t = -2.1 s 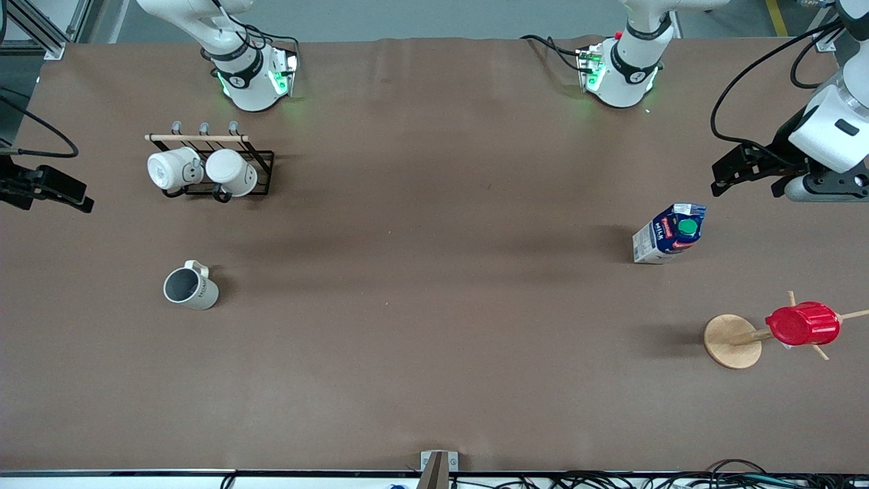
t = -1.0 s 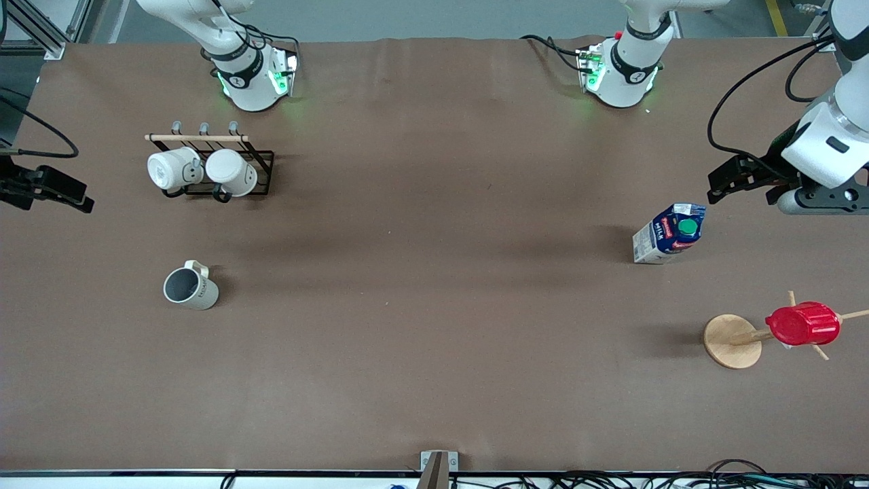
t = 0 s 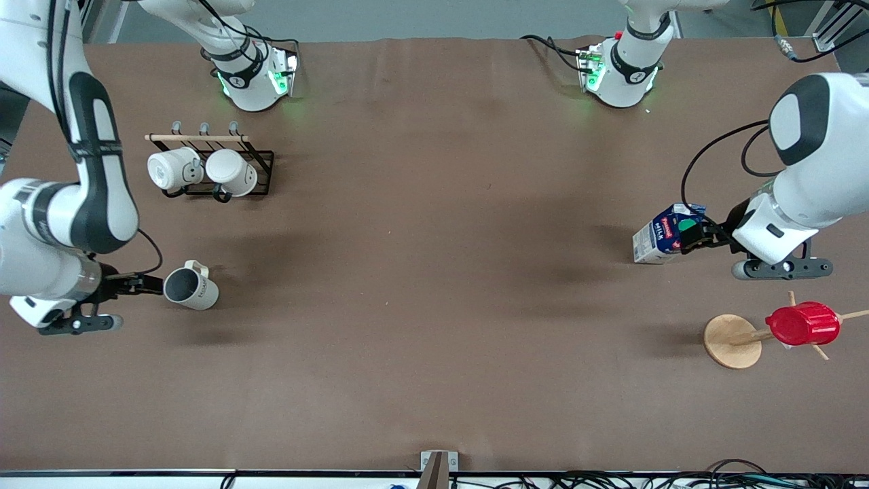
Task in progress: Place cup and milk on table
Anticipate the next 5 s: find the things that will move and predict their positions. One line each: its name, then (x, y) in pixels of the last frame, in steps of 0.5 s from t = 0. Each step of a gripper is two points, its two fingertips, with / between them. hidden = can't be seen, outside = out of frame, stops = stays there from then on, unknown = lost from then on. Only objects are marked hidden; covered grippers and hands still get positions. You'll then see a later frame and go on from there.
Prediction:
white mug with dark interior: (191, 285) (192, 285) (193, 285) (194, 285) (211, 273) (255, 257) (370, 232) (423, 230) (433, 229) stops
blue and white milk carton: (668, 234) (668, 234) (668, 234) (668, 234) (668, 234) (668, 234) (668, 235) (666, 248) (638, 263) (570, 258) (514, 244)
robot's left gripper: (684, 250)/(729, 249) (670, 250)/(713, 249) (665, 245)/(707, 244) (668, 242)/(709, 240) (661, 236)/(700, 234) (660, 232)/(698, 230) (667, 232)/(686, 230) (678, 244)/(696, 243) (651, 255)/(670, 257) (572, 247)/(590, 248) (507, 227)/(524, 229)
robot's right gripper: (115, 294)/(157, 290) (143, 294)/(181, 289) (154, 292)/(187, 288) (172, 292)/(180, 291) (172, 288)/(174, 288) (224, 261)/(226, 261) (356, 229)/(357, 229) (403, 230)/(405, 230) (419, 225)/(421, 225) (413, 228)/(427, 229) (334, 233)/(376, 242)

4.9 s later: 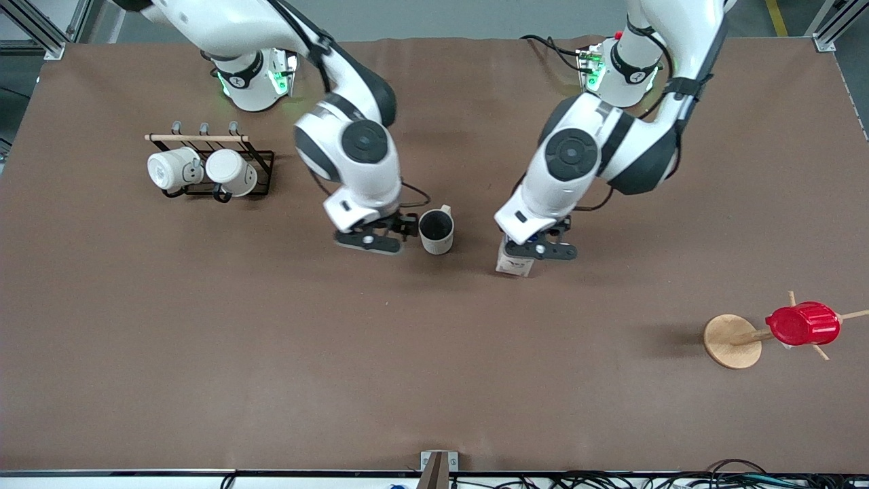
blue and white milk carton: (519, 247) (501, 236) (487, 227) (487, 227) (483, 227) stops
robot's left gripper: (517, 233)/(534, 234) (492, 219)/(509, 220) (481, 213)/(498, 213) (481, 215)/(497, 216) (477, 217)/(493, 217) (473, 219)/(489, 219) (462, 221)/(495, 222) (476, 225)/(521, 224) (561, 234)/(608, 228) (602, 212)/(652, 207) (660, 203)/(711, 200)
robot's right gripper: (367, 231)/(403, 238) (198, 231)/(246, 244) (34, 208)/(92, 214) (21, 192)/(81, 195) (25, 193)/(84, 195) stops

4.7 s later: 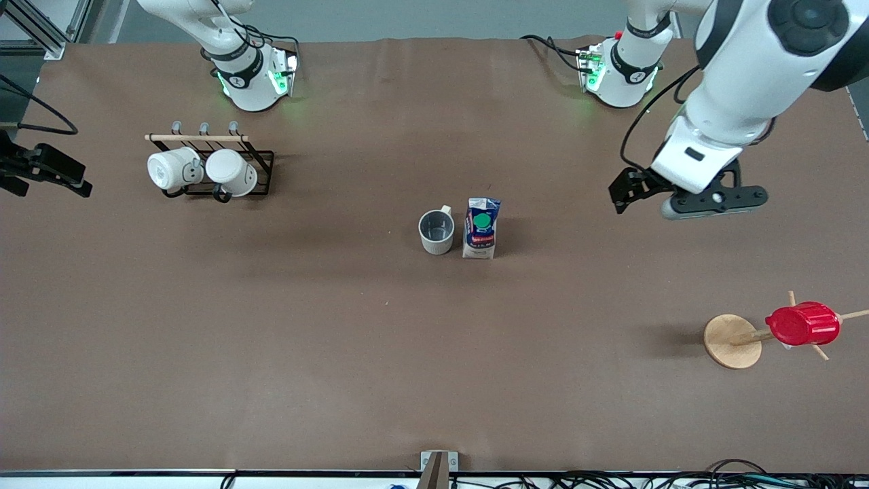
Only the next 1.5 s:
robot's left gripper: (620, 209)/(671, 205) (677, 203)/(728, 201) (703, 199)/(755, 201) (715, 187)/(768, 187)

